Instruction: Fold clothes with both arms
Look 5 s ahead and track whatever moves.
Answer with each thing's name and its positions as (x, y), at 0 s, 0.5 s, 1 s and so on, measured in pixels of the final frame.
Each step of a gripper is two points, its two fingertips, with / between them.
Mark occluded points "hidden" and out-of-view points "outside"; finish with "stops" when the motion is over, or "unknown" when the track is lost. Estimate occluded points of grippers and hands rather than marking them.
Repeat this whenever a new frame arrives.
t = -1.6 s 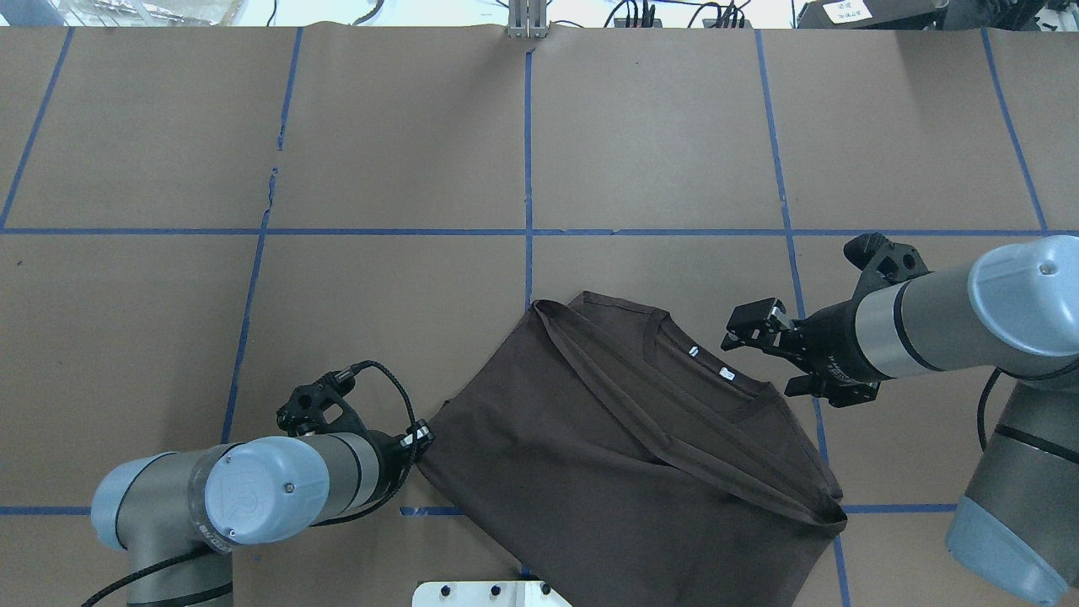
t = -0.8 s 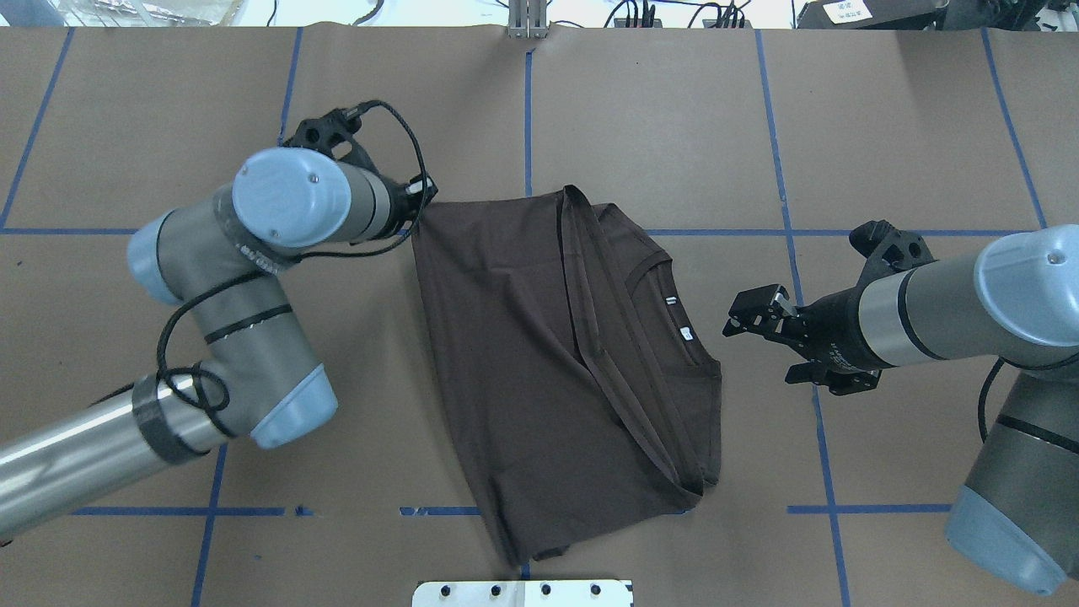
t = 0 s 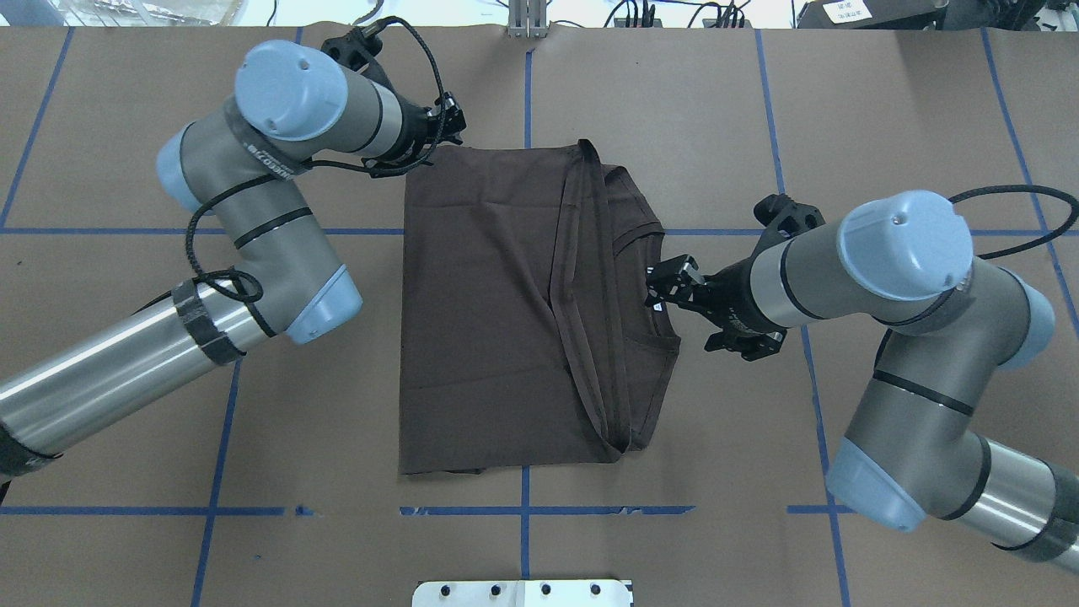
robot's left gripper: (430, 157)/(457, 138) (406, 184)/(433, 164) (403, 187)/(430, 168) (407, 194)/(433, 175) stops
robot's right gripper: (652, 303)/(707, 343) (596, 344)/(659, 365) (576, 380)/(642, 373) (570, 398)/(611, 389) (581, 403)/(599, 398) (594, 398)/(594, 398) (643, 400)/(643, 400) (639, 426)/(639, 426) (608, 418)/(644, 419) (603, 408)/(644, 431) (612, 425)/(649, 452)

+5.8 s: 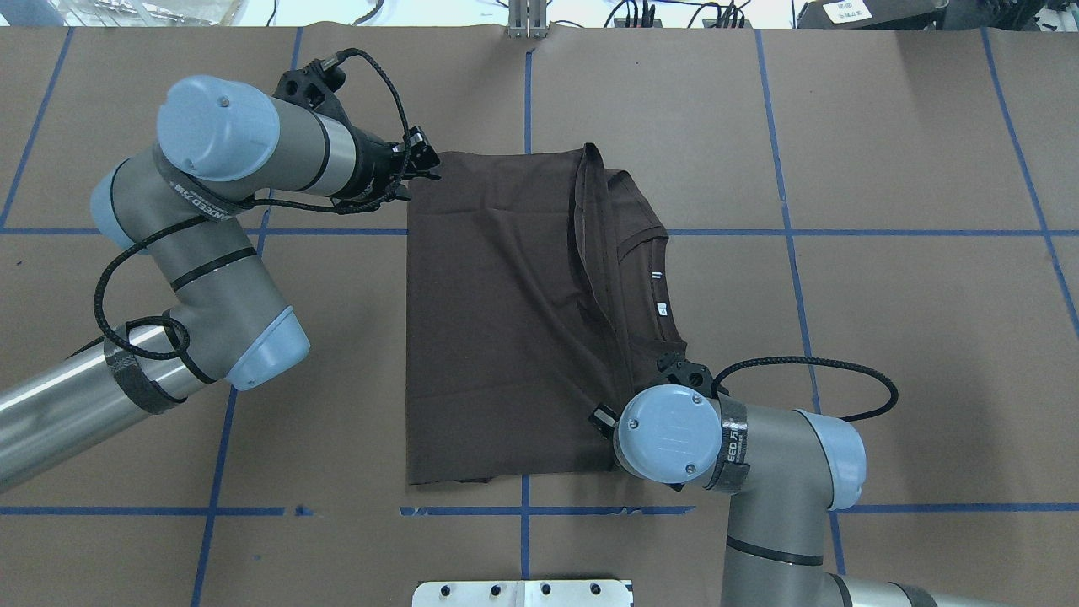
dark brown T-shirt: (536, 319) (539, 325) (537, 327) (538, 331) (543, 339) (543, 339) (543, 339) (543, 340) (540, 356) (535, 358) (536, 323)
robot's left gripper: (409, 193)/(437, 173) (410, 192)/(437, 173) (410, 226)/(436, 206) (406, 357)/(432, 335) (413, 468)/(441, 442) (407, 506)/(438, 479) (406, 506)/(434, 483) (422, 493)/(424, 491) (427, 496)/(428, 495) (418, 481)/(419, 479) (420, 330)/(421, 329)
robot's right gripper: (624, 444)/(642, 458) (630, 451)/(632, 453) (621, 452)/(623, 454) (620, 452)/(622, 454) (629, 456)/(631, 458) (628, 458)/(631, 460) (628, 458)/(630, 459) (629, 457)/(631, 459) (629, 459)/(632, 461) (638, 432)/(640, 434) (620, 301)/(622, 303)

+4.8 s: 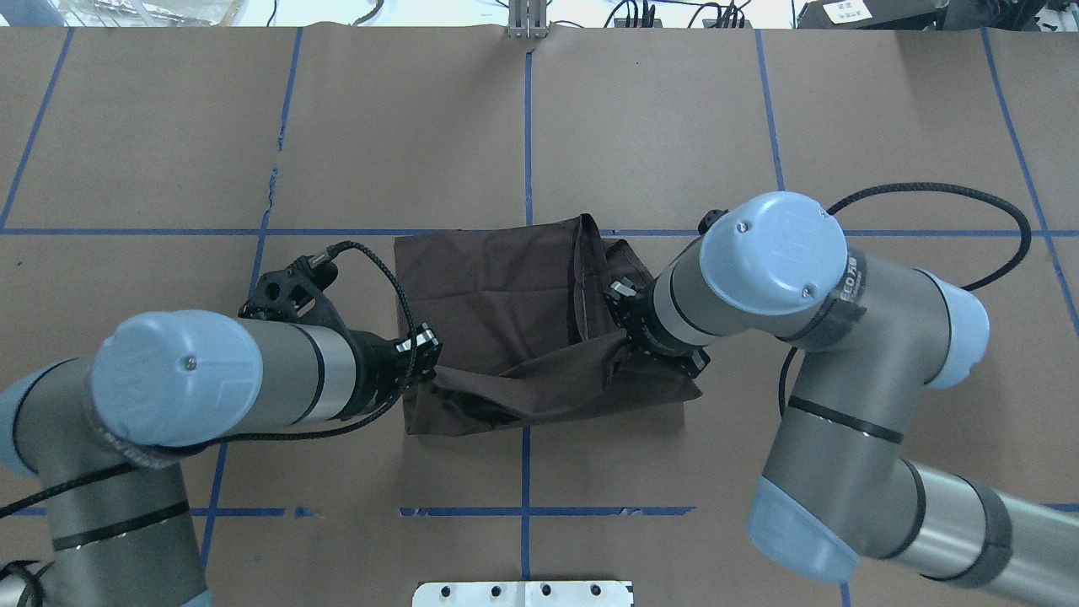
dark brown T-shirt: (536, 329) (536, 315) (528, 306) (524, 290) stops
robot's left gripper: (427, 371)/(429, 370) (407, 290)/(408, 289) (401, 251)/(403, 250) (384, 194)/(403, 184) (397, 195)/(427, 177) (358, 204)/(358, 203) (176, 185)/(183, 186) outside/(20, 145) outside outside outside
robot's right gripper: (629, 341)/(631, 343) (600, 257)/(602, 258) (580, 223)/(582, 224) (549, 154)/(574, 181) (566, 120)/(607, 168) (679, 131)/(726, 172) (869, 157)/(927, 178) (1024, 189)/outside outside outside outside

